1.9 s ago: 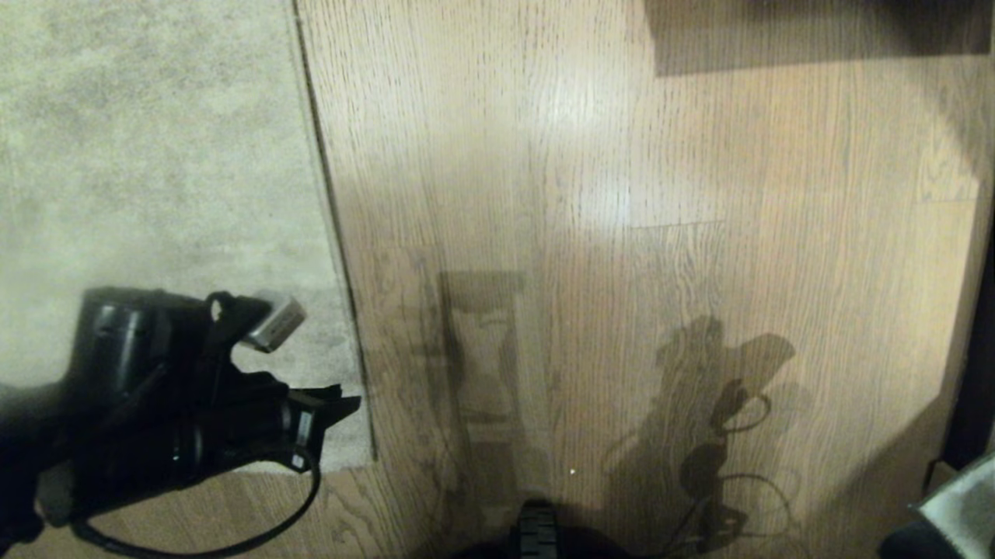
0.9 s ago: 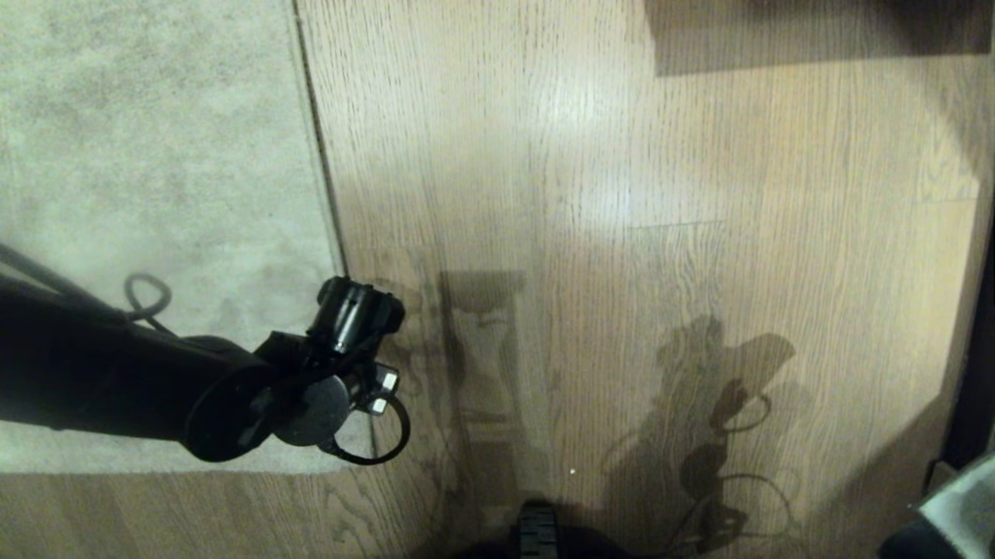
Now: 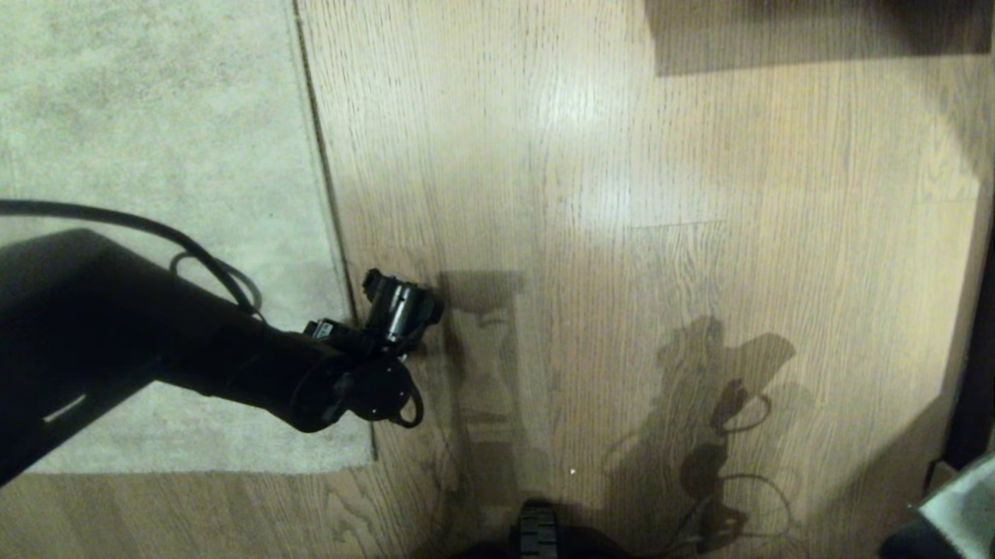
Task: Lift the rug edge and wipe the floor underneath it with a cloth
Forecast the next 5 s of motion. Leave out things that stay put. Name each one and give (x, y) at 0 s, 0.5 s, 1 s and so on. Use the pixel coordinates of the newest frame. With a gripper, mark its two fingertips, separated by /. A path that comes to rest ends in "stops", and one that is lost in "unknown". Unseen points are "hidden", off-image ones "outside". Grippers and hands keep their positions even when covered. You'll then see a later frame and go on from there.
robot's left gripper: (323, 328)/(388, 353) (320, 329)/(382, 354) (303, 326)/(368, 349) (273, 335)/(342, 359) (245, 353)/(319, 376) (273, 328)/(347, 345) (319, 294)/(389, 308) (304, 297)/(372, 311) (273, 314)/(343, 329) (250, 331)/(324, 350) (185, 356)/(269, 381)

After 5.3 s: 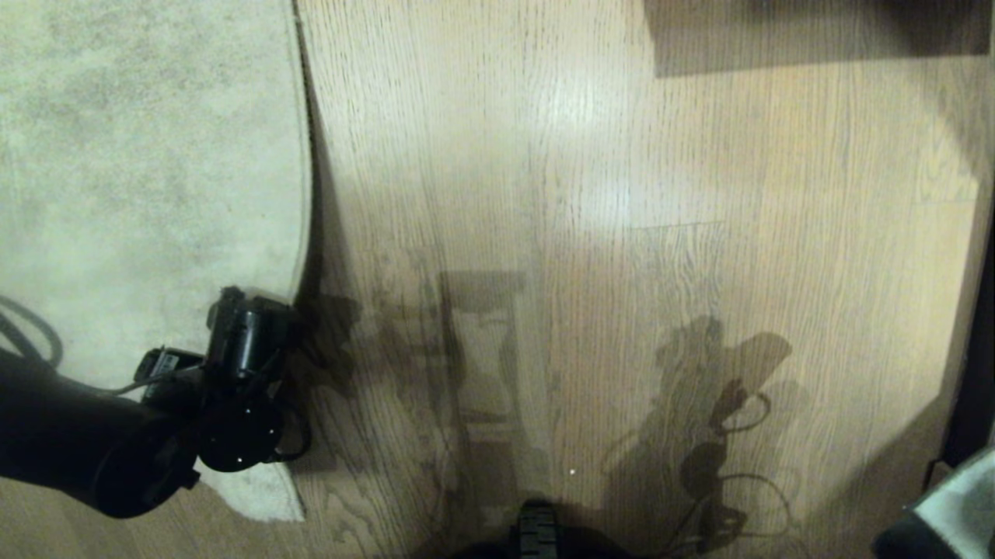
light gray rug: (149, 241) (142, 241) (135, 241) (129, 240) (132, 234) (132, 223) (127, 215) stops
robot's left gripper: (169, 355)/(259, 374) (165, 351)/(260, 361) (192, 370)/(242, 374) (211, 394)/(219, 394) (215, 385)/(222, 386) (183, 354)/(191, 355) (137, 322)/(146, 323) (121, 300)/(130, 300) (111, 302)/(120, 302) (106, 297)/(115, 297) (103, 295)/(112, 295)

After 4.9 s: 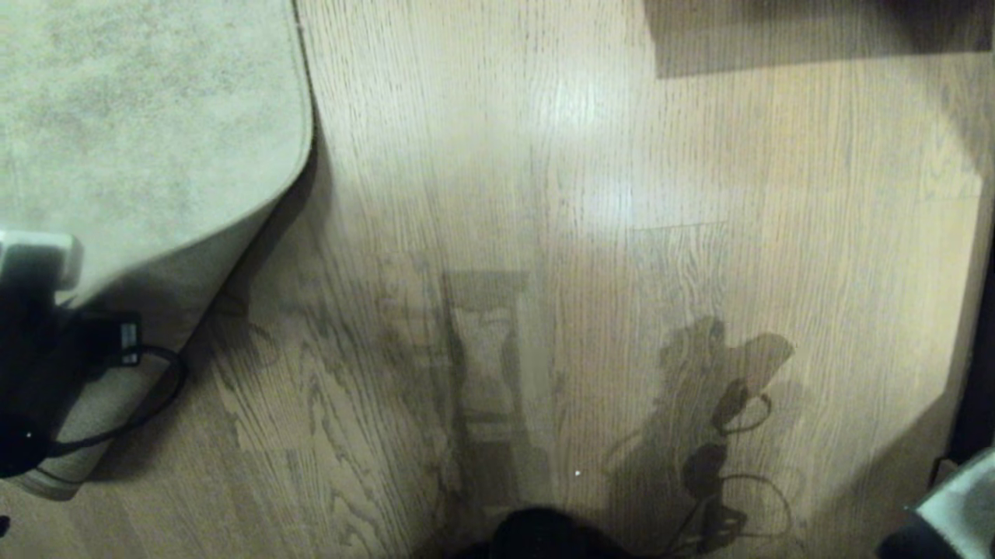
light gray rug: (126, 211) (143, 219) (154, 225) (158, 226) (163, 222) stops
gray and white cloth: (958, 517) (958, 517) (958, 517) (958, 517) (958, 517) (958, 516) (948, 499) (887, 451) (727, 391) (567, 332) (440, 297)
robot's left gripper: (105, 295)/(114, 295) (100, 294)/(109, 294) (99, 294)/(109, 294) (107, 283)/(116, 283) (129, 248)/(137, 247) (164, 252)/(172, 252) (169, 252)/(176, 252) stops
robot's right gripper: outside outside outside outside outside outside outside (976, 456)/(981, 451) (787, 364)/(790, 358) (573, 319)/(577, 314) (428, 308)/(434, 304)

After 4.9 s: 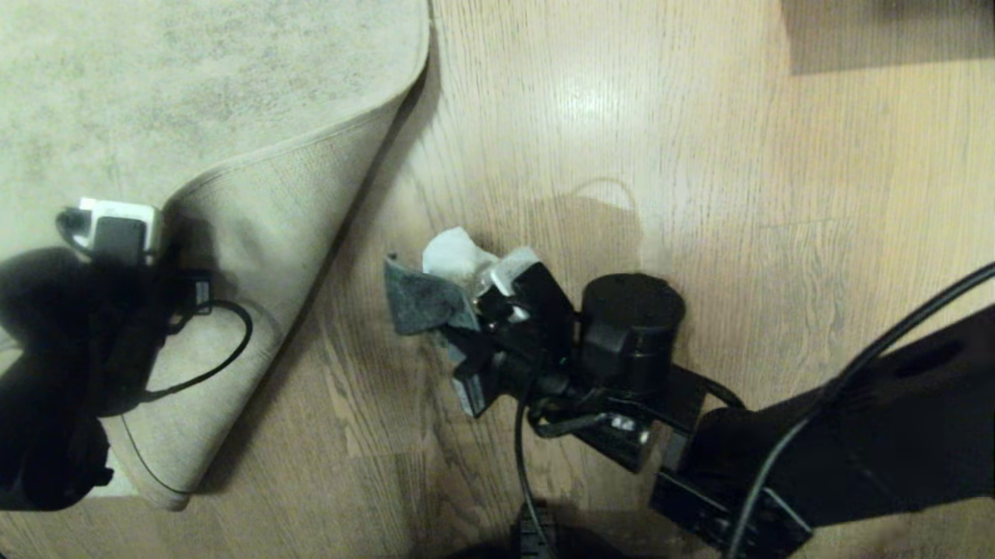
gray and white cloth: (443, 292) (417, 330) (395, 361) (406, 320) (436, 268) (419, 283) (395, 310) (374, 333) (386, 325) (397, 317) (401, 324)
robot's right gripper: (440, 313)/(446, 309) (378, 337)/(384, 334) (354, 388)/(360, 385) (365, 331)/(369, 329) (426, 242)/(431, 241) (419, 230)/(424, 230) (330, 351)/(336, 349) (338, 337)/(344, 335) (440, 235)/(445, 235) (439, 194)/(444, 194) (352, 358)/(358, 356)

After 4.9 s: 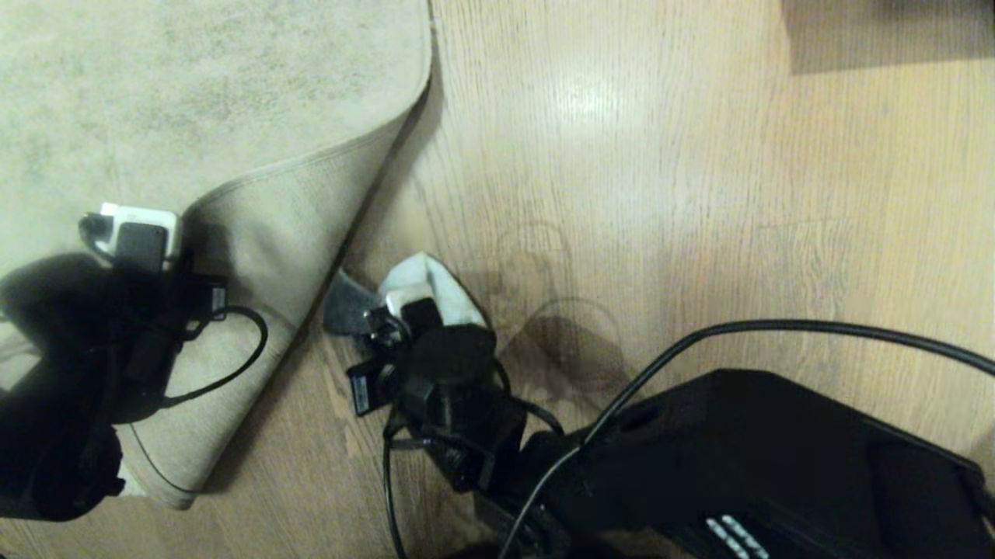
gray and white cloth: (407, 311) (357, 414) (381, 347) (399, 243) (386, 280) (356, 432) (370, 350) (385, 268) (401, 179) (356, 330) (364, 435)
robot's left gripper: (188, 256)/(196, 256) (187, 256)/(195, 256) (182, 259)/(190, 259) (190, 261)/(198, 262) (190, 263)/(198, 264) (191, 265)/(199, 265) (191, 271)/(199, 272) (191, 276)/(199, 276) stops
robot's right gripper: (363, 329)/(369, 327) (322, 467)/(328, 463) (364, 352)/(369, 350) (391, 241)/(397, 240) (368, 297)/(375, 295) (329, 471)/(335, 467) (320, 443)/(326, 440) (368, 286)/(374, 285) (383, 189)/(390, 188) (329, 360)/(336, 357) (335, 463)/(341, 459)

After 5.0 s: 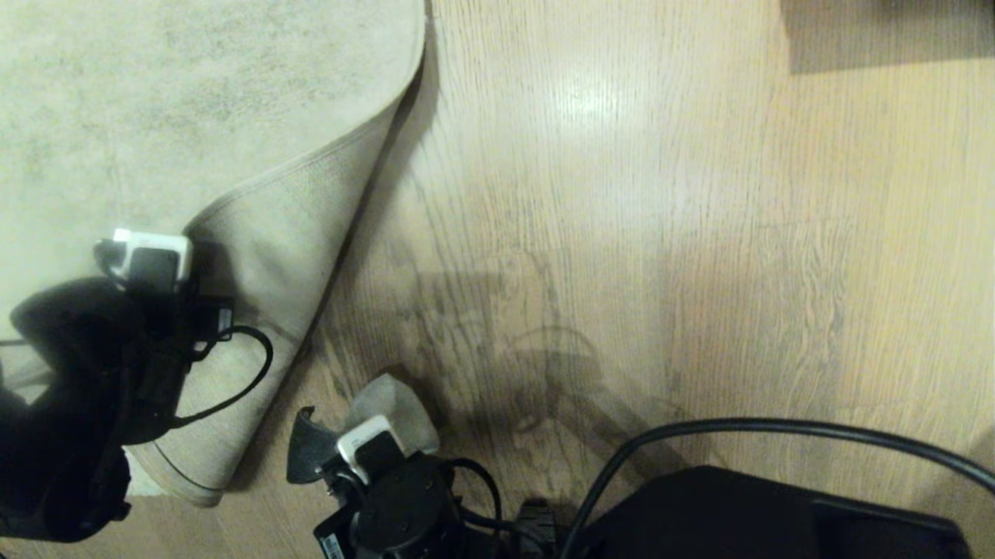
gray and white cloth: (364, 435) (383, 348) (462, 268) (545, 188) (635, 131) (774, 216) (907, 306) (953, 444) (948, 518) (946, 509) (944, 509)
robot's left gripper: (193, 281)/(200, 281) (194, 283)/(202, 284) (196, 285)/(203, 285) (198, 285)/(206, 285) (211, 285)/(218, 285) (226, 286)/(233, 287) (240, 288)/(247, 288) stops
robot's right gripper: (335, 463)/(341, 459) (365, 355)/(370, 353) (444, 229)/(449, 229) (502, 132)/(507, 132) (667, 88)/(672, 87) (799, 192)/(804, 191) (957, 309)/(966, 308) outside outside stops

